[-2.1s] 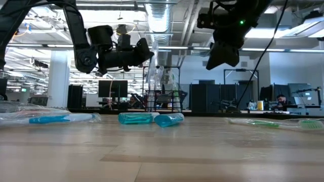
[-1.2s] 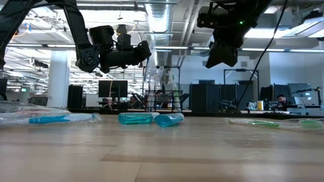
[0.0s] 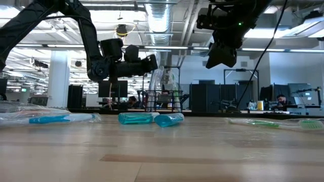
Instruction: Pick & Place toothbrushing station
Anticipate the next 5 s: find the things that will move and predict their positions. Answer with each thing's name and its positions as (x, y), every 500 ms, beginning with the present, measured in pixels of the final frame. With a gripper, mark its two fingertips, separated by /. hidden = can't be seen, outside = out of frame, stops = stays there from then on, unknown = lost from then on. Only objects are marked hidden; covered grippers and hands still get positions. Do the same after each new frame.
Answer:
wrapped blue toothbrush: (155, 76) (155, 76) (155, 77) (156, 79) (153, 87) stops
robot's left gripper: (155, 65)/(155, 65) (155, 66)/(156, 65) (156, 67)/(157, 66) (157, 69)/(159, 69) (153, 72)/(155, 71) (149, 65)/(151, 64) (144, 71)/(146, 70) (144, 73)/(146, 71) (126, 92)/(129, 89) (104, 91)/(105, 88) (49, 87)/(49, 87)

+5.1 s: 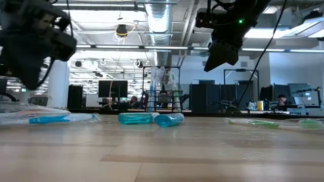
wrapped pink toothbrush: (21, 112) (21, 112) (21, 112) (21, 111) (29, 92) (64, 49) (104, 24) (122, 17) (128, 13) (136, 12) (143, 16)
robot's left gripper: (33, 90)/(33, 90) (7, 93)/(7, 92) (3, 98)/(9, 93) outside outside (63, 35)/(63, 35) (105, 15)/(105, 15) (114, 0)/(114, 0) outside outside outside
robot's right gripper: (205, 70)/(207, 66) (205, 70)/(207, 66) (205, 71)/(207, 67) (205, 71)/(207, 67) (204, 70)/(205, 66) (181, 44)/(181, 39) (165, 22)/(164, 19) (157, 8)/(156, 4) outside outside (145, 5)/(144, 0)

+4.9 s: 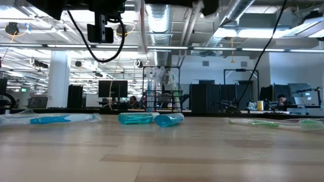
wrapped pink toothbrush: (142, 16) (144, 16) (146, 18) (150, 23) (154, 27) (162, 37) (171, 48) (177, 54) (179, 59) (180, 65) (180, 71)
robot's left gripper: outside outside outside outside outside outside (141, 2)/outside (141, 3)/outside (142, 4)/(141, 1) stops
robot's right gripper: (146, 2)/outside outside outside outside (148, 6)/(148, 6) (162, 26)/(162, 26) (172, 38)/(172, 38) (175, 45)/(175, 45) (177, 50)/(177, 50) (180, 57)/(180, 57) (179, 65)/(179, 65)

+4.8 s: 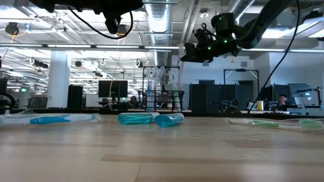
wrapped pink toothbrush: (181, 67) (178, 77) (177, 82) (177, 84) (177, 85) (177, 87) (177, 90) stops
robot's left gripper: (142, 4)/(141, 1) (142, 5)/(142, 1) (142, 5)/(142, 1) (142, 5)/(142, 1) (142, 11)/(141, 7) stops
robot's right gripper: (181, 60)/(181, 60) (175, 71)/(175, 71) (176, 76)/(176, 76) (176, 80)/(177, 80) (176, 79)/(177, 80) (174, 78)/(177, 79) (175, 77)/(179, 78) (174, 78)/(179, 79) (174, 77)/(180, 78) (172, 71)/(178, 73) (168, 63)/(174, 65)

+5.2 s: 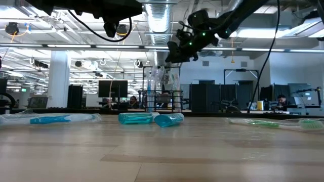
robot's right gripper: (166, 61)/(171, 62) (177, 54)/(181, 56) (213, 64)/(216, 66) (238, 52)/(240, 57) (268, 75)/(268, 76) (288, 99)/(289, 99) (295, 111)/(297, 111) outside outside outside outside

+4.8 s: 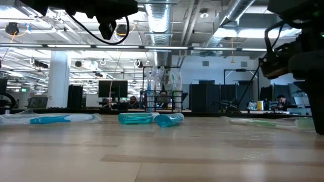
wrapped green toothbrush: (274, 123) (271, 119) (259, 95) (225, 64) (208, 42) (198, 32) (191, 31) (187, 33) (182, 34) (171, 36) (156, 41)
robot's left gripper: (137, 10)/(137, 6) (137, 10)/(137, 6) (137, 9)/(136, 5) outside (184, 4)/(184, 7) (197, 15)/(197, 28) (200, 16)/(200, 29) (197, 20)/(197, 26) (196, 25)/(196, 26) (182, 35)/(182, 35) (160, 30)/(160, 30)
robot's right gripper: (323, 134)/outside outside (315, 98)/(315, 98) (266, 61)/(266, 61) (247, 41)/(247, 41) (232, 26)/(232, 26) (218, 17)/(218, 17) (215, 15)/(215, 15) (214, 14)/(214, 14) (220, 17)/(220, 26) (224, 22)/(224, 31)

